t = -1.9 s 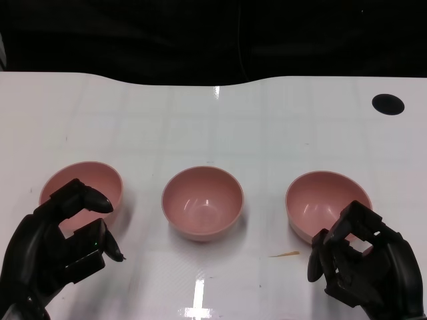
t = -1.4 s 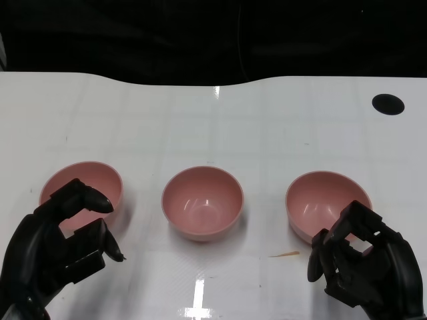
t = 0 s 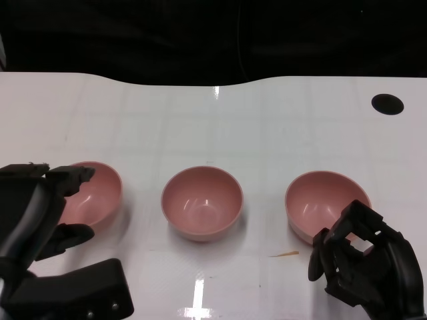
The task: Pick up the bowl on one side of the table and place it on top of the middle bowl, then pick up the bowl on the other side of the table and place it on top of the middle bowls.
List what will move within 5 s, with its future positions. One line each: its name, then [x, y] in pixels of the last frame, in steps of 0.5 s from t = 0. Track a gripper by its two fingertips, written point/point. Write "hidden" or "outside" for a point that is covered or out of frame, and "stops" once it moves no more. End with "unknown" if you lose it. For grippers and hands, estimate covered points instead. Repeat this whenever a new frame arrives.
pink bowl: [81, 199] [80, 199] [80, 199] [86, 192] [95, 183] [107, 168] [137, 139] [174, 155] [193, 172] [199, 172] [202, 178]
pink bowl: [203, 203] [203, 203] [203, 203] [203, 203] [203, 203] [203, 203] [203, 203] [201, 202] [194, 198] [197, 198] [199, 199]
left gripper: [93, 233]/[94, 171] [92, 234]/[100, 181] [90, 236]/[106, 191] [96, 229]/[111, 190] [104, 220]/[116, 186] [116, 207]/[126, 178] [142, 185]/[155, 159] [175, 198]/[191, 172] [188, 212]/[208, 186] [195, 213]/[215, 186] [203, 219]/[224, 181]

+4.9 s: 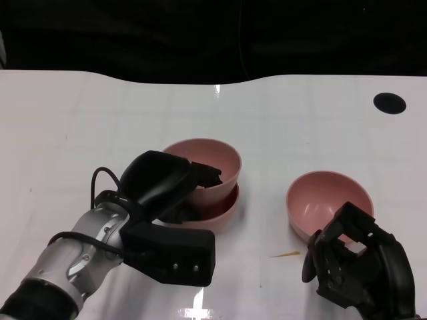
pink bowl: [201, 173] [208, 195] [201, 196] [198, 194] [195, 191] stops
left gripper: [197, 214]/[220, 183] [225, 237]/[238, 175] [225, 245]/[242, 177] [218, 251]/[234, 186] [213, 255]/[228, 192] [218, 247]/[234, 180] [206, 247]/[219, 182] [161, 265]/[165, 215] [115, 284]/[111, 249] [103, 284]/[97, 251] [106, 280]/[101, 247]
right gripper: [306, 281]/[318, 246] [306, 281]/[318, 246] [306, 281]/[318, 246] [307, 281]/[319, 246] [307, 281]/[319, 246] [307, 280]/[319, 245] [312, 273]/[320, 241] [323, 259]/[321, 235] [333, 245]/[321, 228] [308, 233]/[298, 179] [306, 245]/[300, 181]

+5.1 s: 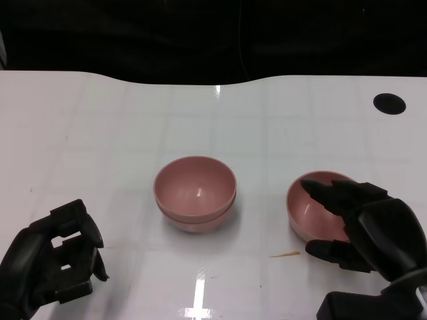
pink bowl: [328, 209] [332, 208] [336, 207] [330, 194] [317, 177] [292, 152] [262, 123] [231, 128] [209, 143] [204, 150] [199, 154]
left gripper: [107, 279]/[102, 247] [106, 277]/[101, 245] [105, 275]/[100, 243] [107, 275]/[102, 243] [109, 275]/[104, 243] [111, 276]/[106, 243] [113, 276]/[108, 243] [115, 275]/[109, 243] [116, 277]/[111, 244] [117, 278]/[112, 246] [118, 280]/[113, 247]
right gripper: [306, 247]/[301, 182] [306, 251]/[300, 188] [306, 255]/[300, 195] [309, 236]/[304, 199] [302, 221]/[302, 193] [287, 199]/[286, 171] [269, 174]/[264, 146] [244, 177]/[235, 152] [227, 190]/[215, 167] [221, 195]/[208, 171] [215, 197]/[201, 172]

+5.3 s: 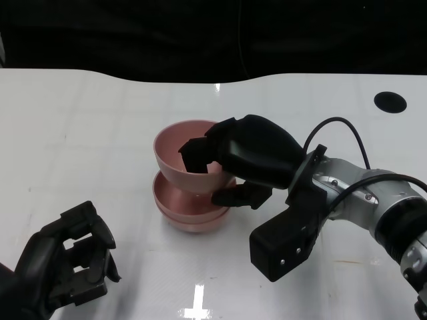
pink bowl: [196, 157] [197, 165] [195, 176] [195, 184] [194, 191] [199, 183] stops
left gripper: [119, 281]/[114, 247] [119, 281]/[114, 247] [119, 280]/[114, 247] [120, 279]/[115, 246] [122, 278]/[116, 244] [124, 276]/[119, 242] [126, 275]/[121, 241] [127, 276]/[123, 242] [126, 270]/[120, 236] [117, 263]/[109, 229] [110, 265]/[100, 230]
right gripper: [211, 199]/[197, 173] [213, 206]/[197, 179] [211, 218]/[195, 192] [212, 230]/[190, 199] [216, 243]/[178, 200] [218, 245]/[172, 191] [221, 240]/[173, 188] [235, 214]/[182, 155] [283, 208]/[248, 169] [314, 228]/[298, 198] [317, 269]/[317, 239]

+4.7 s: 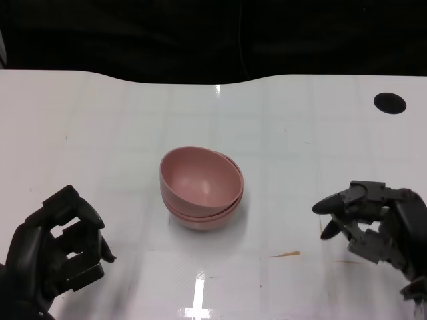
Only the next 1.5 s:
left gripper: [113, 261]/[104, 227] [108, 268]/[99, 232] [106, 274]/[99, 235] [108, 273]/[100, 233]
right gripper: [322, 238]/[312, 209] [316, 276]/[317, 246] [321, 277]/[316, 248] [324, 269]/[321, 241]

